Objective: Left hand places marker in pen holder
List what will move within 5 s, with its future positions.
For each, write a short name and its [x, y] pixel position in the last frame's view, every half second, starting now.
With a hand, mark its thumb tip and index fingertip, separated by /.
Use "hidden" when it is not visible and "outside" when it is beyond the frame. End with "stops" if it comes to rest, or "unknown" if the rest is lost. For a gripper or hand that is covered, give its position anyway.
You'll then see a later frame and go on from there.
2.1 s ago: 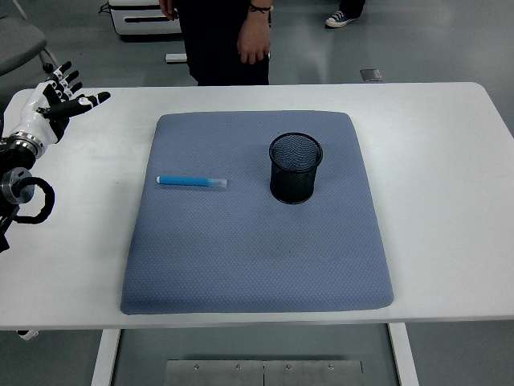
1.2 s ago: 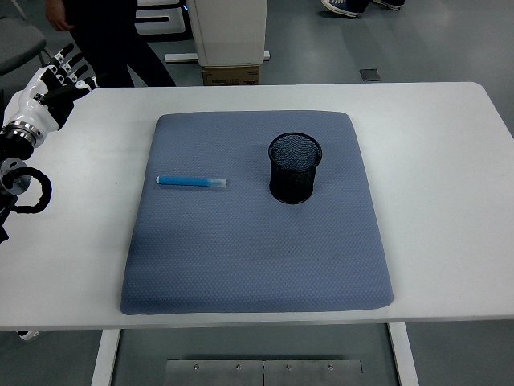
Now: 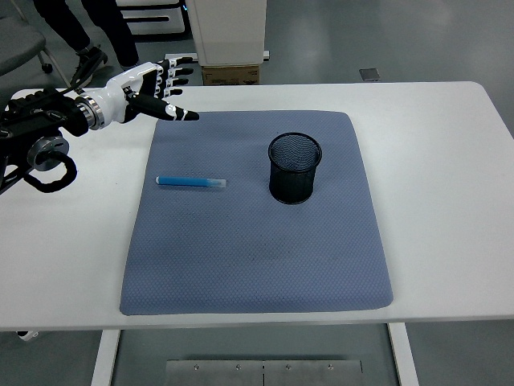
white and black robot hand: [198, 117]/[193, 60] [200, 156]/[213, 95] [212, 179]/[233, 121] [191, 199]/[231, 150] [185, 190]/[230, 143] [183, 191]/[228, 148] [186, 202]/[230, 161] [185, 209]/[229, 169] [186, 207]/[229, 169] [190, 201]/[220, 180] [192, 194]/[214, 183]

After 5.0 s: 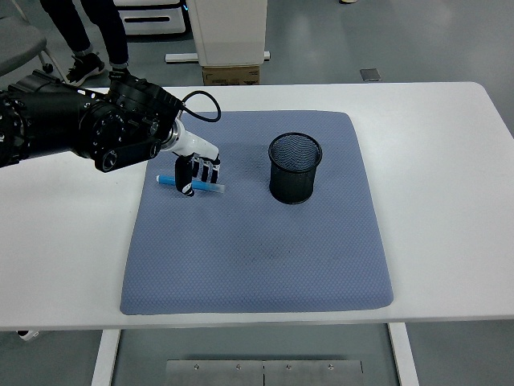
blue marker: [190, 184] [190, 185] [190, 186] [190, 186] [190, 187] [190, 187] [189, 188] [189, 186] [190, 174] [187, 168] [181, 175]
white and black robot hand: [192, 195]/[214, 183] [195, 195]/[214, 185] [197, 196]/[214, 187] [195, 195]/[210, 187] [190, 193]/[204, 187] [190, 194]/[204, 187] [190, 195]/[204, 188] [190, 193]/[205, 186] [196, 180]/[207, 176] [201, 172]/[208, 173] [199, 181]/[206, 178]

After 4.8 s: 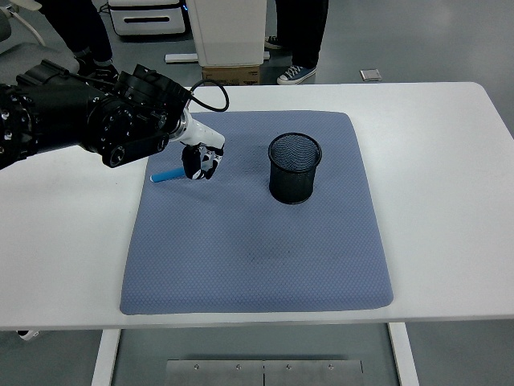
white and black robot hand: [202, 177]/[207, 178] [195, 186]/[204, 179] [196, 181]/[210, 174] [185, 178]/[200, 170] [179, 179]/[193, 168] [182, 190]/[196, 177] [185, 188]/[196, 178] [186, 188]/[193, 184] [185, 186]/[191, 183] stops

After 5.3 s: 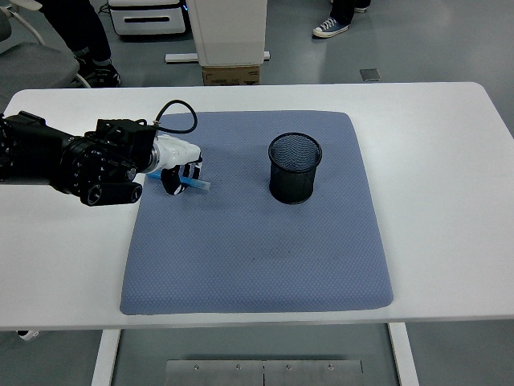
blue marker: [177, 179] [177, 173] [180, 154] [197, 132] [235, 121] [279, 120] [305, 123] [314, 138] [301, 159] [293, 173] [294, 175]
white and black robot hand: [185, 189]/[194, 180] [184, 182]/[194, 174] [189, 162]/[198, 154] [206, 141]/[216, 133] [244, 129]/[253, 121] [286, 129]/[298, 119] [310, 131]/[325, 118] [318, 147]/[333, 132] [318, 158]/[345, 122] [295, 116]/[311, 52] [224, 86]/[214, 22]

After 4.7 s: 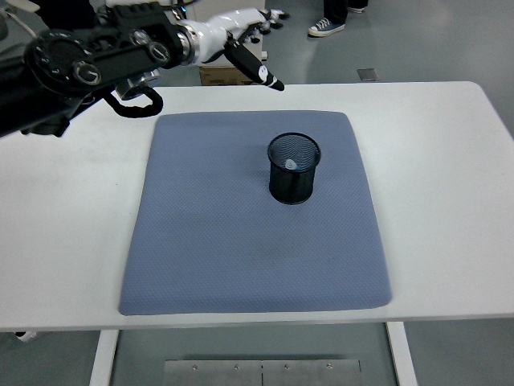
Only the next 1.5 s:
white and black robot hand: [283, 89]/[288, 15] [190, 84]/[172, 25] [127, 85]/[95, 39] [118, 93]/[87, 51]

